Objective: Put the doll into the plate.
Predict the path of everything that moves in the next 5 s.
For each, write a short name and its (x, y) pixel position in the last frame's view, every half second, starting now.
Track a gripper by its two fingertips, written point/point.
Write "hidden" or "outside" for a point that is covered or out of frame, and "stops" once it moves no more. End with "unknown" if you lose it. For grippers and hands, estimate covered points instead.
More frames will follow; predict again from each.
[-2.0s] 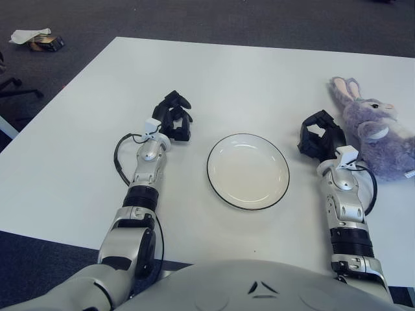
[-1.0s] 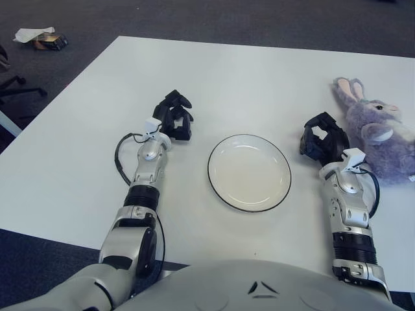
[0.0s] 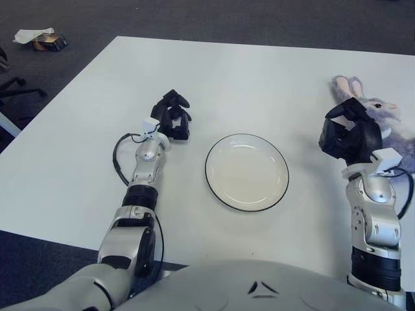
purple plush rabbit doll: (384, 135) (384, 135) (384, 135) (384, 135) (384, 135) (383, 134) (383, 133) (383, 131) (381, 129) (378, 120) (378, 113)
right gripper: (327, 121)/(326, 117) (341, 132)/(348, 121) (355, 143)/(371, 126) (365, 160)/(383, 128) (373, 169)/(393, 127) (379, 167)/(398, 124) (385, 164)/(403, 120) (386, 155)/(405, 115) (379, 152)/(400, 112) (372, 137)/(396, 108) (372, 126)/(397, 111)

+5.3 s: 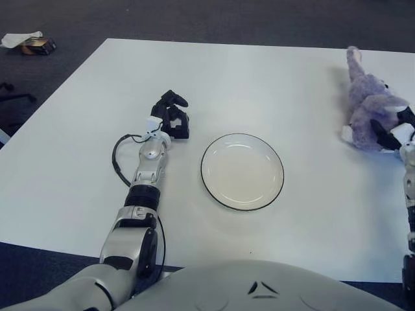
purple plush rabbit doll: (377, 110) (378, 106) (379, 106) (370, 103) (350, 104) (327, 106) (302, 106) (280, 103) (262, 99) (253, 97) (250, 95)
left gripper: (188, 120)/(187, 106) (189, 120)/(189, 106) (190, 120)/(190, 106) (189, 120)/(188, 106) (189, 120)/(188, 106) (190, 120)/(189, 106) (191, 120)/(190, 106) (193, 115)/(194, 104) (201, 118)/(203, 107) (209, 115)/(209, 97) (214, 103)/(211, 76)
right gripper: (372, 120)/(397, 113) (368, 114)/(396, 108) (368, 114)/(397, 105) (365, 119)/(389, 101) (351, 122)/(364, 98) (335, 124)/(336, 96) (316, 123)/(309, 93) (297, 120)/(286, 91) (280, 114)/(270, 87) (271, 110)/(261, 84) (268, 108)/(257, 83)

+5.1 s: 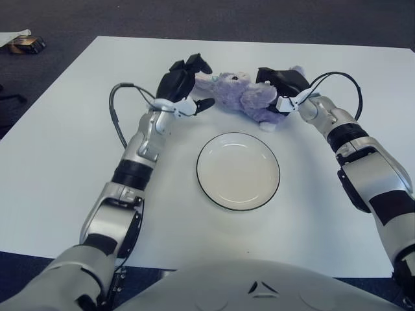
left gripper: (215, 100)/(211, 72) (219, 99)/(226, 61) (222, 100)/(237, 59) (224, 104)/(244, 64) (228, 109)/(249, 71) (232, 114)/(253, 76) (236, 115)/(255, 77) (235, 115)/(254, 77) (233, 115)/(251, 79) stops

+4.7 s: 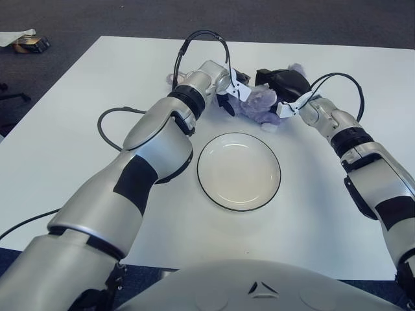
purple plush rabbit doll: (248, 97) (248, 97) (248, 98) (248, 98) (249, 99) (250, 99) (249, 99) (247, 99) (242, 97) (238, 95) (233, 93)
left gripper: (234, 116)/(249, 82) (236, 115)/(248, 82) (238, 114)/(247, 82) (239, 113)/(247, 82) (240, 113)/(246, 83) (242, 112)/(246, 84) (238, 111)/(243, 83) (233, 110)/(239, 82) (225, 108)/(230, 81) (221, 108)/(226, 80) (216, 106)/(222, 78)
right gripper: (270, 110)/(255, 85) (271, 110)/(256, 85) (271, 110)/(256, 84) (271, 109)/(257, 84) (271, 109)/(258, 85) (271, 109)/(259, 85) (279, 102)/(272, 83) (291, 92)/(288, 79) (318, 75)/(322, 65) (341, 79)/(349, 55) (334, 95)/(343, 73)

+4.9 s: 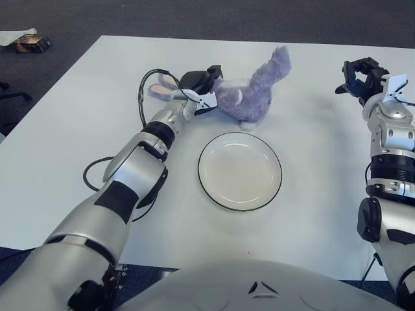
purple plush rabbit doll: (233, 93) (231, 94) (234, 89) (239, 87) (244, 97) (249, 107) (254, 119) (256, 131) (257, 142) (258, 151) (259, 157)
left gripper: (217, 106)/(222, 78) (213, 107)/(220, 79) (212, 105)/(220, 74) (210, 104)/(222, 71) (206, 113)/(224, 79) (201, 122)/(226, 88) (198, 133)/(229, 98) (200, 139)/(231, 107) (202, 145)/(234, 116) (204, 150)/(237, 123) (206, 155)/(238, 128)
right gripper: (335, 92)/(344, 69) (331, 106)/(339, 86) (325, 110)/(332, 90) (320, 110)/(325, 92) (318, 110)/(323, 92) (316, 110)/(321, 93) (314, 110)/(319, 92) (308, 108)/(311, 90) (305, 108)/(307, 90) stops

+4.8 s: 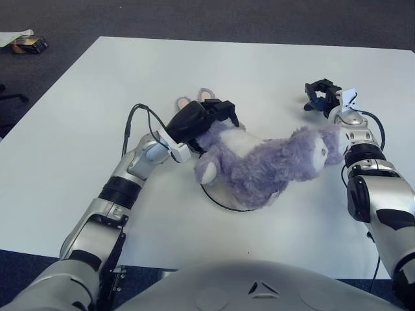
purple plush rabbit doll: (259, 155) (261, 159) (265, 150) (264, 150) (264, 151) (264, 154) stops
left gripper: (206, 154)/(238, 127) (207, 156)/(239, 130) (221, 161)/(247, 122) (222, 162)/(251, 120) (223, 163)/(254, 119) (212, 163)/(249, 126) (194, 147)/(241, 115) (176, 133)/(231, 108) (155, 88)/(218, 89) (157, 83)/(199, 82) (164, 90)/(179, 78)

